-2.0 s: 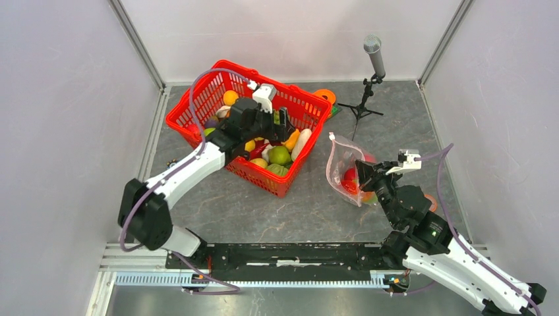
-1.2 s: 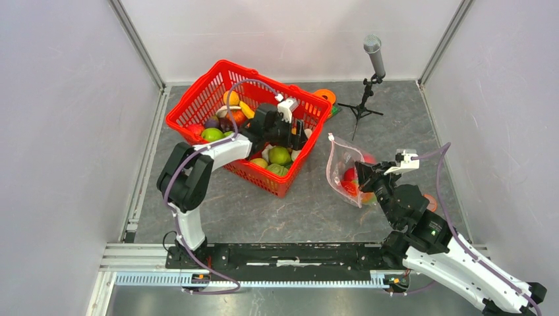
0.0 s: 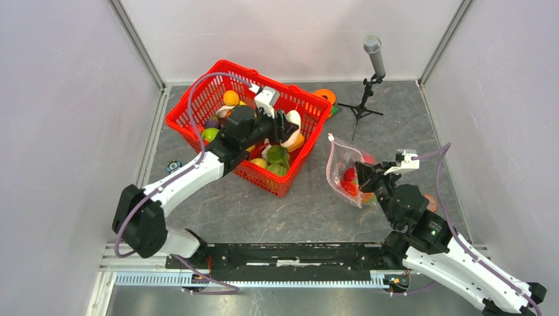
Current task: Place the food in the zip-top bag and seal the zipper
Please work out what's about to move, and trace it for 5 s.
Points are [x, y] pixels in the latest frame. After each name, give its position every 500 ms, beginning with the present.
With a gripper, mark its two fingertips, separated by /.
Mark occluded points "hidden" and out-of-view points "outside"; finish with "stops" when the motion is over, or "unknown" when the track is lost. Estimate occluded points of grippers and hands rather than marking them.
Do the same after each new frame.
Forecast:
white radish: [291, 128] [293, 123] [309, 133] [331, 148] [342, 146] [348, 155] [352, 175] stops
robot's left gripper: [288, 121]/[298, 126] [287, 113]/[296, 120] [308, 124]/[313, 135] [332, 142]/[334, 155] [343, 141]/[348, 153] [346, 147]/[353, 160] [343, 148]/[358, 173] [317, 130]/[336, 154] [259, 108]/[284, 116] [261, 146]/[283, 151] [267, 163]/[287, 169]

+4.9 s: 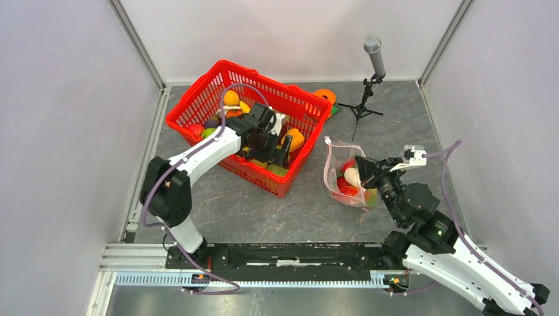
white radish: [354, 177] [353, 177] [352, 177] [352, 177] [352, 177] [352, 177] [353, 177] [355, 178] hidden hidden [368, 175]
green cabbage: [277, 170] [277, 170] hidden [278, 161] [283, 146] [316, 147] [339, 163] [345, 161] [348, 167] [349, 174] [350, 175]
robot's left gripper: [266, 161]/[286, 167] [268, 170]/[287, 178] [274, 175]/[280, 179] [273, 162]/[277, 164] [275, 144]/[280, 147] [311, 145]/[315, 150] [338, 166]/[342, 170] [333, 158]/[338, 161] [334, 155]/[353, 170] [331, 145]/[351, 163] [282, 119]/[308, 133]
robot's right gripper: [357, 155]/[357, 155] [356, 155]/[356, 155] [355, 154]/[356, 154] [355, 154]/[356, 154] [355, 154]/[356, 154] [356, 155]/[357, 155] [359, 155]/[359, 155] [357, 155]/[357, 155] [357, 155]/[358, 155] [358, 156]/[359, 156] [383, 145]/[383, 145]

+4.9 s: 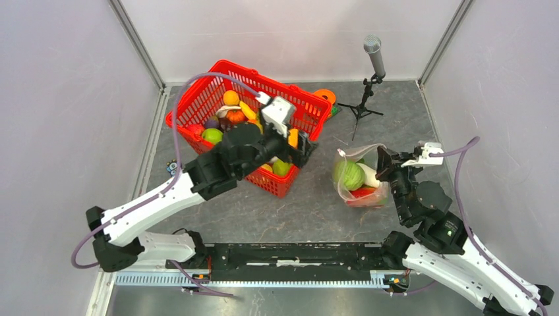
green cabbage: [349, 175] [352, 178] [351, 178] [349, 178] [348, 179] [346, 181] [346, 181] [346, 175] [362, 178] [350, 194] [330, 195]
yellow star fruit: [260, 130] [260, 130] [259, 131] [259, 132] [256, 133] [253, 129] [262, 124] [265, 130] [266, 144] [272, 156] [272, 156]
clear zip-top bag: [361, 176] [360, 178] [359, 179] [358, 181] [357, 181] [355, 182] [355, 182] [357, 174] [369, 175] [358, 192] [346, 196]
robot's left gripper: [292, 125]/[316, 141] [245, 114]/[270, 119] [247, 111]/[269, 113] [249, 126]/[266, 127] [251, 129]/[262, 130] [251, 120]/[262, 121] [262, 116]/[271, 118] [264, 119]/[273, 120] [263, 133]/[272, 134] [257, 139]/[276, 140] [255, 134]/[275, 135]
robot's right gripper: [380, 145]/[381, 145] [366, 148]/[367, 148] [359, 153]/[360, 153] [362, 154]/[363, 154] [358, 155]/[358, 155] [355, 155]/[356, 155] [355, 155]/[355, 155] [362, 148]/[363, 148] [409, 134]/[410, 135] [328, 171]/[328, 171] [316, 193]/[316, 193]

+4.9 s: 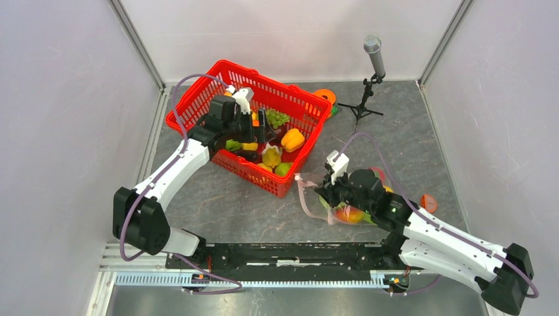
white radish: hidden [355, 186] [355, 191] [345, 201] stops
robot's left gripper: [255, 134]/[275, 135] [255, 133]/[275, 135] [254, 132]/[274, 134] [252, 129]/[273, 130] [252, 129]/[273, 131] [253, 125]/[272, 129] [282, 150]/[297, 165] [291, 171]/[303, 191] [293, 171]/[308, 193] [295, 174]/[309, 196] [307, 179]/[318, 205]
robot's right gripper: [315, 188]/[316, 188] [309, 202]/[310, 201] [314, 200]/[314, 200] [315, 173]/[316, 172] [313, 188]/[313, 188] [318, 179]/[319, 179] [317, 180]/[317, 180] [321, 177]/[322, 177] stops

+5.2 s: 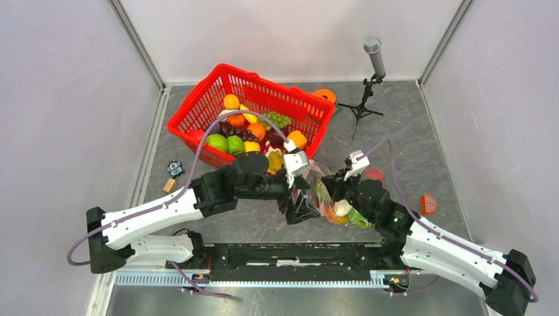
white radish: [344, 205] [345, 204] [347, 204] [353, 202] [361, 199] [362, 200] [362, 200] [358, 196] [349, 190] [338, 187] [332, 190]
green cabbage: [328, 190] [329, 189] [329, 187] [333, 184] [340, 181] [342, 182] [342, 182] [337, 177] [328, 171] [320, 168] [320, 167]
yellow star fruit: [275, 160] [269, 152] [264, 145] [260, 141] [260, 141] [260, 141] [260, 141] [260, 141] hidden hidden hidden
clear zip-top bag: [342, 196] [343, 195] [344, 194] [348, 193] [354, 191] [355, 192] [355, 192] [349, 185] [338, 179] [326, 176] [324, 175]
red plastic basket: [252, 127] [247, 121] [241, 114] [238, 110] stops
robot's left gripper: [311, 188]/[320, 214] [302, 185]/[317, 208] [273, 174]/[295, 189] [290, 178]/[310, 191] [307, 184]/[326, 193] [311, 177]/[331, 183] [321, 185]/[327, 186] [326, 174]/[326, 174] [312, 162]/[312, 162] [309, 157]/[309, 157] [308, 154]/[308, 154]
robot's right gripper: [323, 177]/[324, 176] [325, 175]/[326, 174] [328, 176]/[329, 175] [336, 169]/[337, 168] [348, 165]/[349, 165] [352, 167]/[353, 166] [352, 165]/[353, 165] [338, 170]/[348, 163] [354, 143]/[369, 134] [364, 121]/[381, 115] [353, 138]/[364, 125]

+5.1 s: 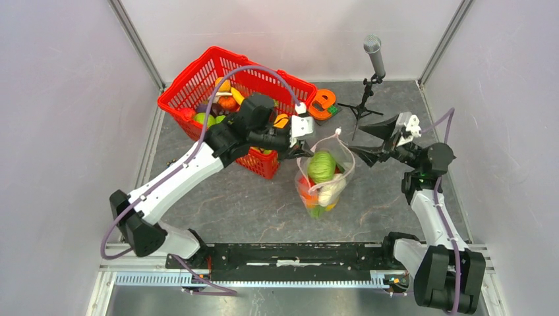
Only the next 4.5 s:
white radish: [331, 190] [328, 199] [326, 198] [323, 199] [330, 189] stops
green cabbage: [321, 167] [331, 175] [332, 174] [332, 175] [339, 167] stops
clear zip-top bag: [324, 175] [323, 178] [323, 178] [323, 178] [330, 172] stops
robot's left gripper: [314, 155]/[314, 155] [324, 154]/[324, 154] [324, 155]/[324, 155] [325, 140]/[323, 159] [333, 110]/[336, 142] [356, 130]/[360, 158] [359, 138]/[360, 156] [357, 138]/[358, 158] [356, 140]/[357, 151] [352, 144]/[352, 146]
robot's right gripper: [350, 146]/[360, 127] [345, 167]/[348, 145] [346, 160]/[346, 150] [346, 157]/[346, 157] [349, 151]/[349, 151] [349, 144]/[349, 144] stops

